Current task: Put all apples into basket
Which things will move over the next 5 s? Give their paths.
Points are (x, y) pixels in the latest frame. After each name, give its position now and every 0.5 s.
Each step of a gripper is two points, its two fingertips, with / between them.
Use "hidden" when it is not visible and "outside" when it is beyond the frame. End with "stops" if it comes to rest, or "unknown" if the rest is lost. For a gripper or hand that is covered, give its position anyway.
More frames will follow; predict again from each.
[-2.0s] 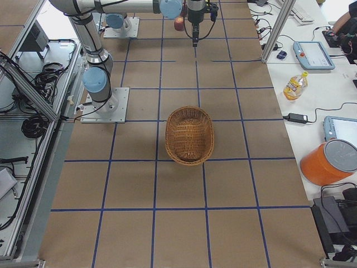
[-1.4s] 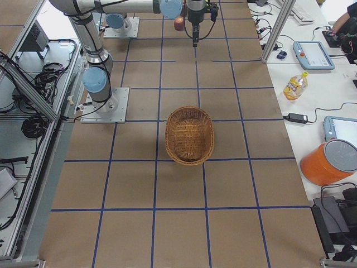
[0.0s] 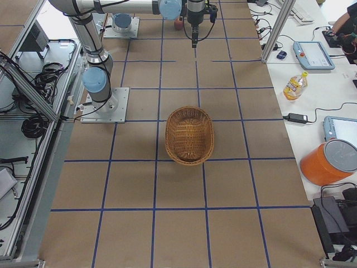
red-yellow apple: (179, 24) (179, 24) (181, 27) (186, 38) (192, 49) (195, 56) stops
robot's left gripper: (180, 15)/(181, 20) (180, 19)/(180, 24) (179, 21)/(180, 26) (188, 25)/(187, 31) (194, 46)/(193, 51) (197, 53)/(197, 59) (203, 30)/(203, 36) (195, 2)/(193, 7) (188, 1)/(186, 5) (185, 6)/(184, 11) (186, 8)/(185, 12)
robot's right gripper: (194, 36)/(194, 47) (195, 36)/(195, 47) (195, 35)/(195, 47) (195, 35)/(195, 47) (195, 36)/(195, 47) (195, 36)/(195, 47) (195, 35)/(195, 47) (195, 36)/(195, 47) (197, 36)/(198, 47) (203, 39)/(204, 49) (200, 46)/(201, 55)

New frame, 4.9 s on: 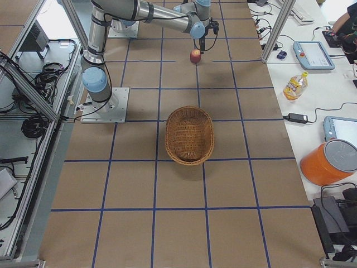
red-yellow apple: (195, 56) (195, 56) (196, 56) (198, 55) (199, 69) (200, 93) (200, 114) (198, 126) (196, 138) (195, 145) (195, 145)
dark red apple: hidden (186, 3) (187, 4) (188, 5) (190, 15) (195, 31) (198, 44) (199, 48) (201, 52) stops
robot's left gripper: (185, 8)/(184, 12) (187, 2)/(187, 7) outside/(190, 4) (190, 2)/(190, 7) (190, 6)/(191, 11) (196, 22)/(197, 27) (201, 43)/(203, 47) (203, 49)/(205, 54) (202, 49)/(204, 54) (201, 24)/(202, 31) (196, 6)/(196, 12)
robot's right gripper: (201, 44)/(202, 53) (198, 49)/(199, 58) (198, 52)/(199, 61) (197, 52)/(199, 59) (207, 54)/(209, 62) (208, 79)/(212, 89) (202, 113)/(206, 125) (197, 135)/(200, 146) (196, 131)/(199, 146) (202, 100)/(207, 113) (205, 68)/(209, 78)

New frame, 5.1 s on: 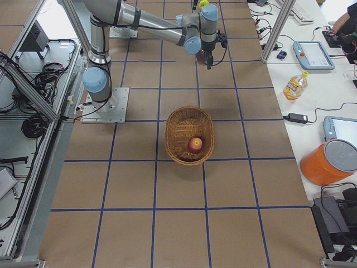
dark red apple: (202, 55) (202, 55) (203, 55) (205, 56) (208, 56) (204, 79) (201, 102) (197, 122) (190, 121) (184, 120) (184, 120)
green apple: (204, 4) (204, 4) (204, 4) (204, 4) (204, 4) (204, 4) (204, 3) (204, 3) (203, 13) (202, 21) hidden
robot's left gripper: (195, 4)/(195, 10) outside/(197, 3) outside outside outside/(205, 2) (206, 1)/(203, 5) (204, 3)/(202, 6) (204, 0)/(203, 3) (202, 6)/(201, 9) (201, 20)/(201, 24) (200, 32)/(202, 37)
robot's right gripper: (206, 59)/(209, 69) (207, 44)/(209, 53) (204, 49)/(206, 57) (201, 54)/(203, 61) (207, 54)/(209, 61) (211, 69)/(215, 79) (202, 101)/(208, 113) (195, 117)/(200, 130) (196, 112)/(201, 126) (201, 84)/(205, 96) (199, 64)/(202, 75)

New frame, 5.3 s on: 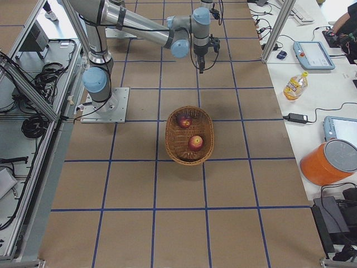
green apple: hidden hidden (201, 55) (201, 55) (201, 55) (202, 55) (204, 55) (207, 55) (204, 71) (199, 99) (194, 120)
robot's left gripper: (198, 36)/(201, 40) (198, 46)/(202, 49) (201, 45)/(206, 49) (202, 25)/(206, 28) outside/(193, 2) outside stops
robot's right gripper: (200, 62)/(201, 73) (200, 62)/(201, 72) (203, 56)/(204, 67) (204, 47)/(206, 57) (202, 44)/(204, 53) (203, 48)/(205, 57) (200, 52)/(203, 59) (204, 51)/(207, 58) (210, 63)/(214, 71) (201, 94)/(206, 104) (193, 119)/(199, 131)

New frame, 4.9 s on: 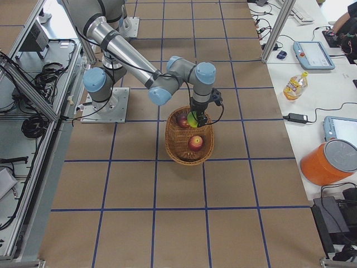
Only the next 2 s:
green apple: (195, 119) (193, 123) (192, 128) stops
robot's right gripper: (194, 115)/(199, 127) (190, 118)/(196, 130) (188, 93)/(194, 108) (193, 56)/(196, 69) (195, 35)/(196, 46)

